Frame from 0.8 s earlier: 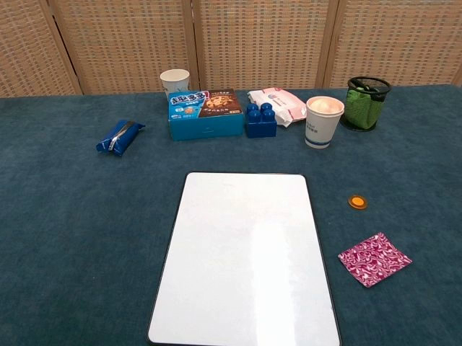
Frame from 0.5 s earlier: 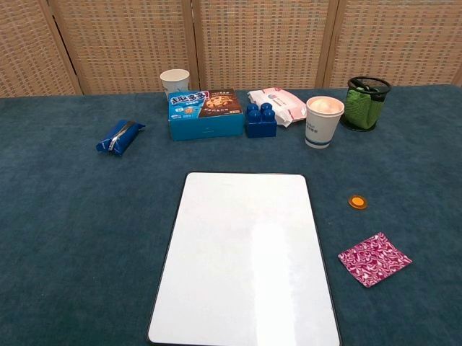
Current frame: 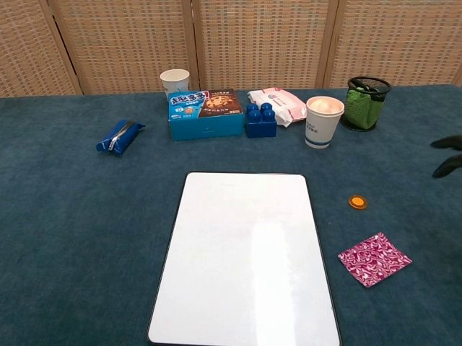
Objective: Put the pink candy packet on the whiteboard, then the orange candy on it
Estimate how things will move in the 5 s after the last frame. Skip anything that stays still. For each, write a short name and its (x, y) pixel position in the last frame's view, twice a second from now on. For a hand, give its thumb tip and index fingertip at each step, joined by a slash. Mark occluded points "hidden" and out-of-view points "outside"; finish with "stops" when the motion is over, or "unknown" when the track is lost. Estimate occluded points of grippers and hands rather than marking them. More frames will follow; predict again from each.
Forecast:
pink patterned candy packet: (375, 259) (375, 259) (375, 259) (376, 261) (372, 262) (340, 242) (284, 228) (262, 233) stops
robot hand: (461, 231)/(435, 176) (431, 259)/(388, 206) (403, 282)/(350, 232) (393, 282)/(354, 242) (385, 280)/(355, 247) (351, 256)/(330, 230) (297, 245)/(271, 211) (290, 226)/(250, 164) (334, 204)/(312, 170) (362, 204)/(350, 185) (367, 212)/(355, 193)

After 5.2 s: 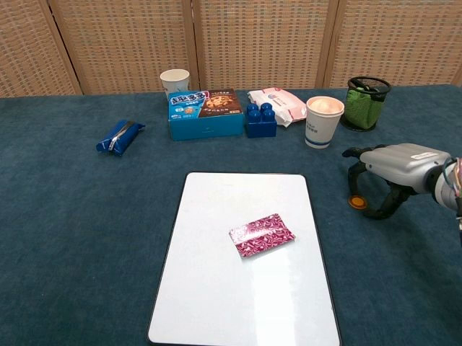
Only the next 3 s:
round orange candy: (357, 202) (355, 202) (342, 202) (294, 206) (256, 230) (252, 228) (252, 228)
robot hand: (365, 213)/(354, 195) (360, 212)/(352, 195) (346, 211)/(338, 194) (298, 216)/(290, 198) (261, 241)/(252, 221) (266, 231)/(240, 194) (354, 176)/(311, 105)

